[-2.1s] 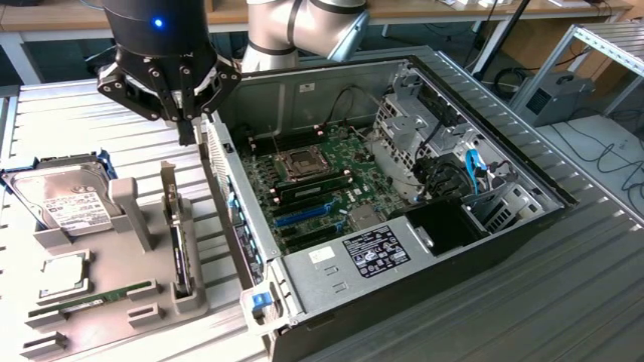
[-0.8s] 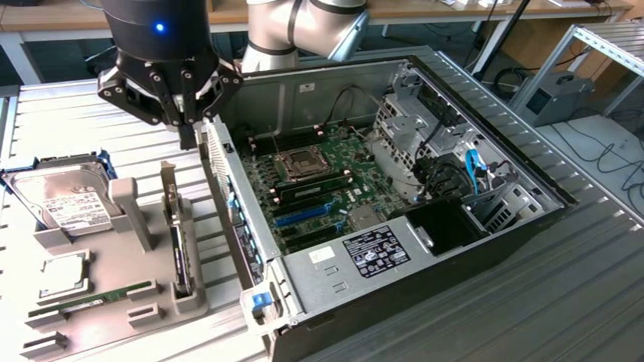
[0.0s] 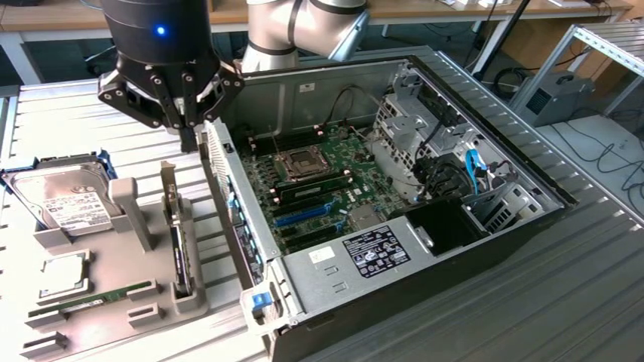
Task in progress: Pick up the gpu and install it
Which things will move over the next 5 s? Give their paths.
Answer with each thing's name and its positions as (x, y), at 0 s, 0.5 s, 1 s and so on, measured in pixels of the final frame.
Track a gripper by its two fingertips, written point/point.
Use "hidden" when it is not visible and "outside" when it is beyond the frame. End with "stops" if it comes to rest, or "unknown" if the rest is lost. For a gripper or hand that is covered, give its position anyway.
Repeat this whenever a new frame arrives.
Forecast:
gripper: (191, 146)/(191, 147) (192, 148)/(191, 148) (192, 150)/(192, 150) (193, 152)/(192, 152) (193, 154)/(193, 154) (194, 156)/(194, 156) (195, 158)/(194, 158) (195, 159)/(195, 160) (196, 161)/(195, 162) stops

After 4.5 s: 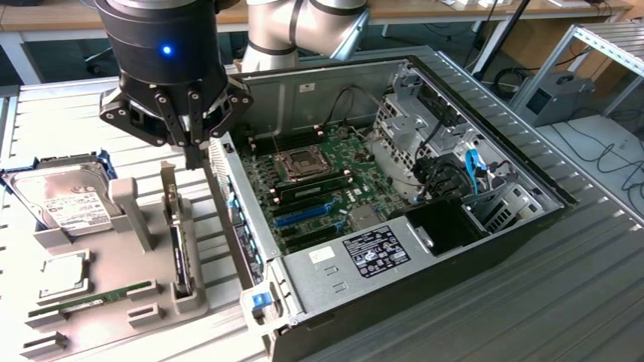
gripper: (196, 163)/(196, 163) (197, 165)/(196, 165) (198, 167)/(197, 167) (198, 169)/(198, 170) (199, 171)/(198, 171) (203, 184)/(202, 184) (206, 194)/(205, 194) (207, 196)/(206, 196) (207, 196)/(206, 196) (219, 196)/(174, 206) (211, 203)/(166, 213)

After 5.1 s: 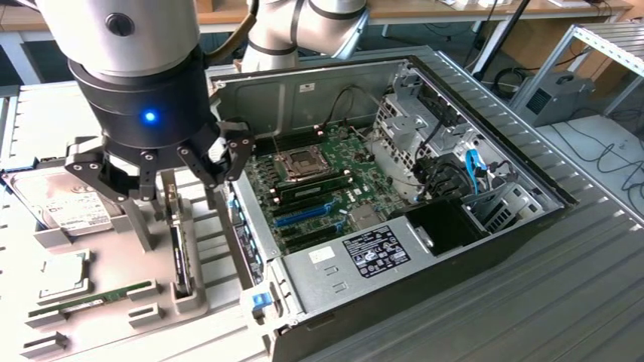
gripper: (211, 204)/(165, 213) (209, 205)/(163, 215) (207, 206)/(161, 216) (205, 208)/(159, 217) (203, 209)/(157, 219) (201, 210)/(155, 220) (199, 212)/(154, 221) (197, 213)/(152, 223) (195, 214)/(150, 224) stops

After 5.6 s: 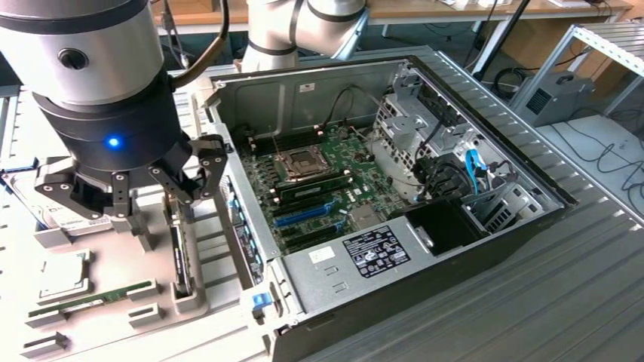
gripper: (189, 218)/(144, 228) (187, 219)/(142, 229) (185, 221)/(139, 231) (183, 222)/(137, 232) (182, 223)/(136, 233) (180, 224)/(134, 234) (179, 225)/(133, 235) stops

